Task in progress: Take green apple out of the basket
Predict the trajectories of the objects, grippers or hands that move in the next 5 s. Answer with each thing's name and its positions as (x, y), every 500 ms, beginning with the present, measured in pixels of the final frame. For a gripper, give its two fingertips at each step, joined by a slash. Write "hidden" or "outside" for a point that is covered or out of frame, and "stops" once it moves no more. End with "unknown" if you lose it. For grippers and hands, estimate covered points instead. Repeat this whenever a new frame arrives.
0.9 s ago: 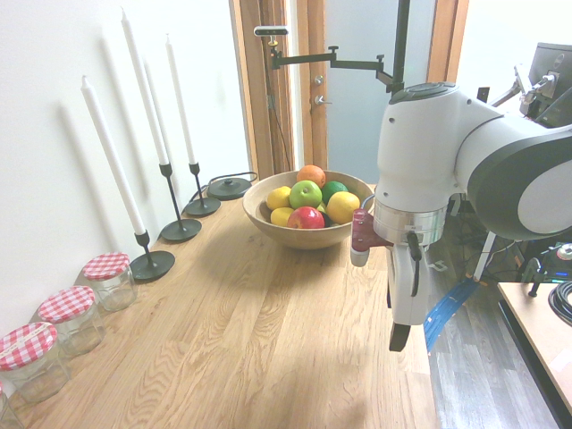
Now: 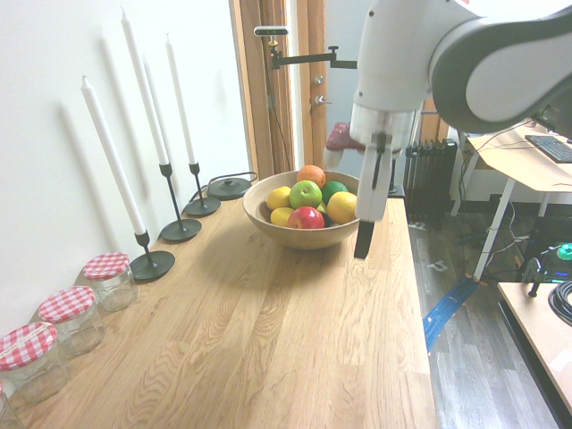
green apple: (306, 196) (306, 196) (306, 196) (306, 196) (306, 196) (306, 196) (306, 196) (285, 148) (245, 234) (238, 311) (234, 357)
gripper: (365, 218)/(361, 245) (371, 173)/(370, 192) (330, 165)/(325, 179) (322, 171)/(315, 185) (316, 184)/(310, 198) (305, 188)/(298, 201) (304, 188)/(298, 199) (285, 139)/(276, 150) (247, 214)/(229, 236) (231, 315)/(211, 348) (234, 333)/(214, 367)

